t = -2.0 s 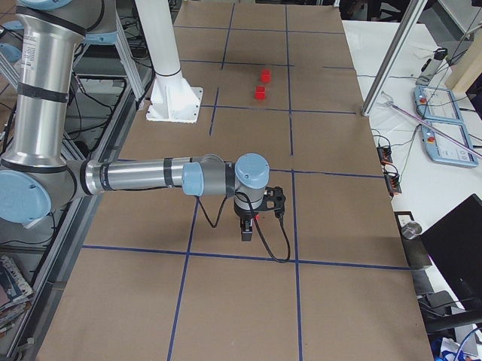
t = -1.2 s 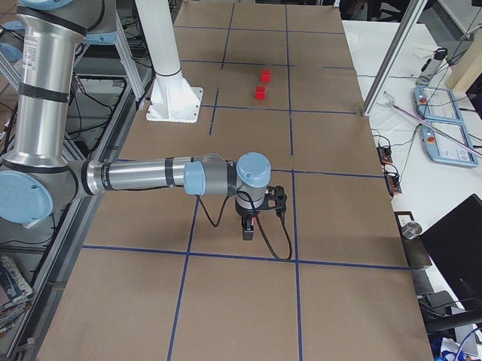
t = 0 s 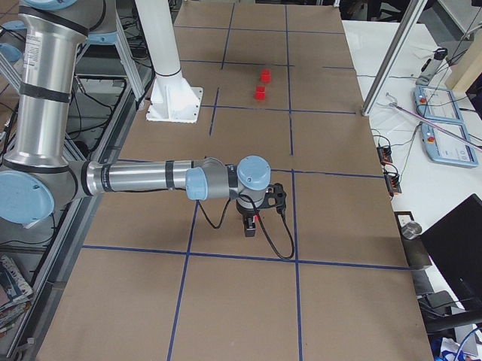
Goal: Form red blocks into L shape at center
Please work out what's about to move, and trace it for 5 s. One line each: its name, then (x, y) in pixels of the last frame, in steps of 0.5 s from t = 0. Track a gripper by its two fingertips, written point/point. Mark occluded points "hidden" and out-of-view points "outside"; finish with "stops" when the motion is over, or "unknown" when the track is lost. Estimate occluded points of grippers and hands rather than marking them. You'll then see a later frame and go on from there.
red block: (252, 212) (252, 212) (252, 212) (252, 212) (252, 212) (252, 212) (254, 202) (257, 191) (258, 175) (256, 147) (254, 120)
robot's right gripper: (245, 206)/(248, 230) (252, 196)/(256, 218) (257, 193)/(262, 213) (256, 193)/(261, 212) (253, 198)/(257, 217) (250, 200)/(253, 219) (249, 201)/(252, 217) (250, 201)/(253, 212) (258, 162)/(261, 172) (255, 123)/(256, 132) (250, 100)/(250, 108)

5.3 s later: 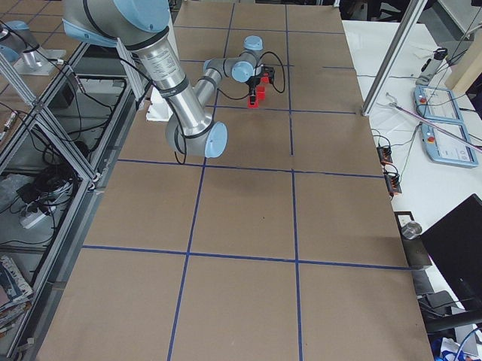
robot's left gripper: outside outside outside outside outside outside outside (265, 1)/(263, 7) (266, 26)/(264, 31) (264, 54)/(261, 60) (261, 73)/(258, 81)
robot's right gripper: (251, 97)/(251, 104) (250, 97)/(249, 104) (249, 98)/(249, 105) (248, 99)/(248, 106) (248, 100)/(247, 107) (248, 98)/(247, 107) (252, 91)/(251, 103) (261, 89)/(258, 102) (265, 99)/(261, 113) (267, 108)/(263, 124) (267, 115)/(263, 130)

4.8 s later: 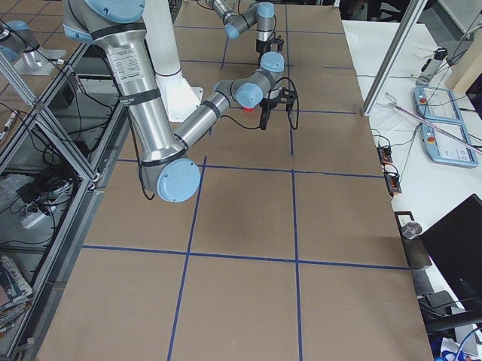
robot's left gripper: (262, 69)/(259, 76) (259, 79)/(257, 88) (258, 83)/(257, 93) (260, 87)/(260, 95) (260, 89)/(260, 94) (263, 94)/(263, 100) (262, 99)/(262, 105) (260, 100)/(260, 106) (260, 100)/(259, 106) (257, 100)/(257, 107) (256, 101)/(255, 107)

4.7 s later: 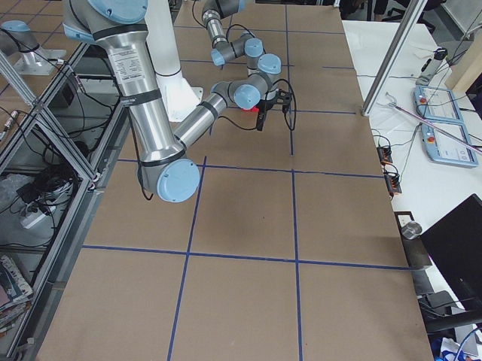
robot's left gripper: (256, 101)/(256, 107) (256, 101)/(255, 107) (256, 101)/(255, 107) (255, 99)/(255, 106) (255, 96)/(254, 106) (256, 88)/(256, 98) (266, 71)/(265, 81) (270, 61)/(271, 70) (270, 63)/(270, 72) (267, 67)/(267, 76) (264, 70)/(264, 79)

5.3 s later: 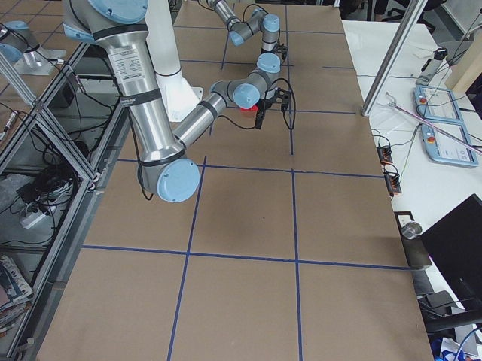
robot's left gripper: (264, 72)/(264, 78) (266, 73)/(269, 78) (262, 75)/(269, 79) (255, 82)/(264, 84) (252, 87)/(261, 88) (253, 93)/(262, 93) (253, 93)/(262, 93) (251, 94)/(260, 94) (249, 95)/(258, 95) stops

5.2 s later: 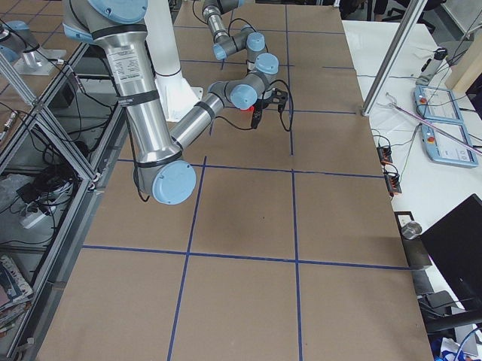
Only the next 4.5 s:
robot's left gripper: (247, 97)/(257, 97) (245, 95)/(261, 95) (251, 87)/(267, 87) (253, 72)/(269, 74) (255, 51)/(267, 56) (261, 29)/(269, 36) (270, 6)/(272, 14) outside outside outside
robot's right gripper: (258, 112)/(254, 127) (258, 111)/(254, 127) (258, 110)/(253, 126) (258, 115)/(254, 131) (262, 135)/(259, 153) (259, 164)/(257, 185) (254, 184)/(253, 207) (251, 198)/(250, 221) stops

